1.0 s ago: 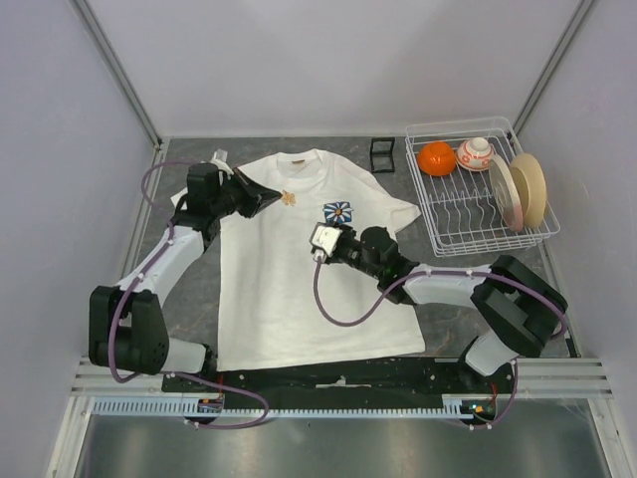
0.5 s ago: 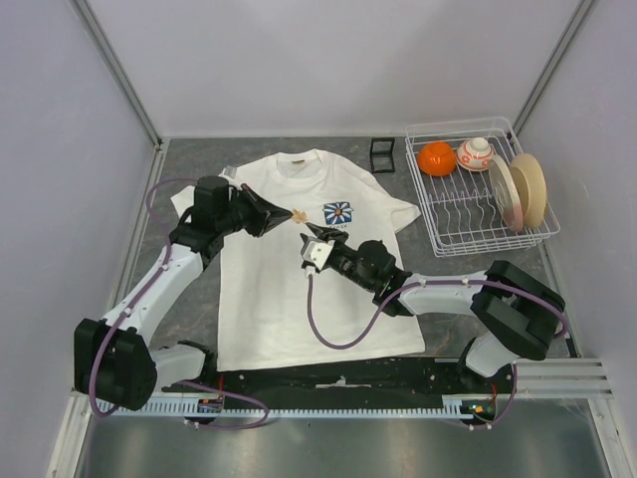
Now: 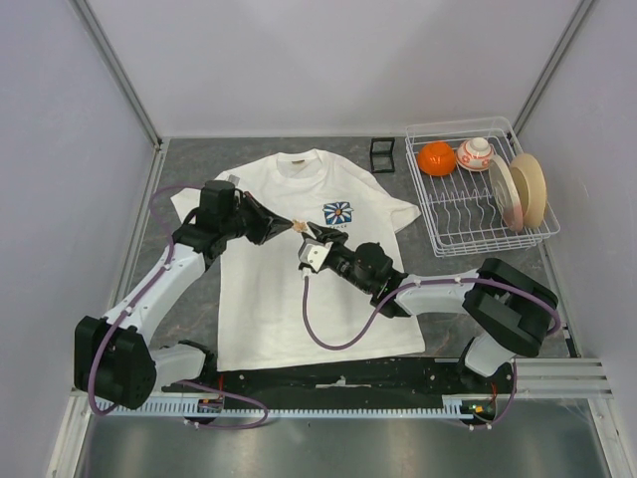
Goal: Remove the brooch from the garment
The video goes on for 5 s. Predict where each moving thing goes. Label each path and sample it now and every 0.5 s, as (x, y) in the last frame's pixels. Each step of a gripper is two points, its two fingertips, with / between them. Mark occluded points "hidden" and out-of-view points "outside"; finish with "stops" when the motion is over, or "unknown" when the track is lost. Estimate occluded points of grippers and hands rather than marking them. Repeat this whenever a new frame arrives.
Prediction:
small gold brooch: (298, 226) (299, 225) (305, 212) (323, 186) (361, 155) (375, 156) hidden hidden hidden hidden hidden
robot's left gripper: (291, 223)/(291, 223) (291, 221)/(291, 221) (296, 222)/(296, 222) (264, 190)/(277, 178) (287, 170)/(303, 166) (306, 184)/(317, 183) (307, 185)/(317, 185) (307, 185)/(317, 185) (308, 185)/(318, 185) stops
robot's right gripper: (303, 232)/(307, 223) (303, 232)/(307, 224) (306, 225)/(306, 225) (331, 188)/(331, 188) (364, 159)/(364, 159) (383, 159)/(383, 159) (379, 164)/(379, 164) (377, 162)/(377, 162) (376, 162)/(377, 162) (375, 161)/(380, 163) (382, 162)/(389, 164)

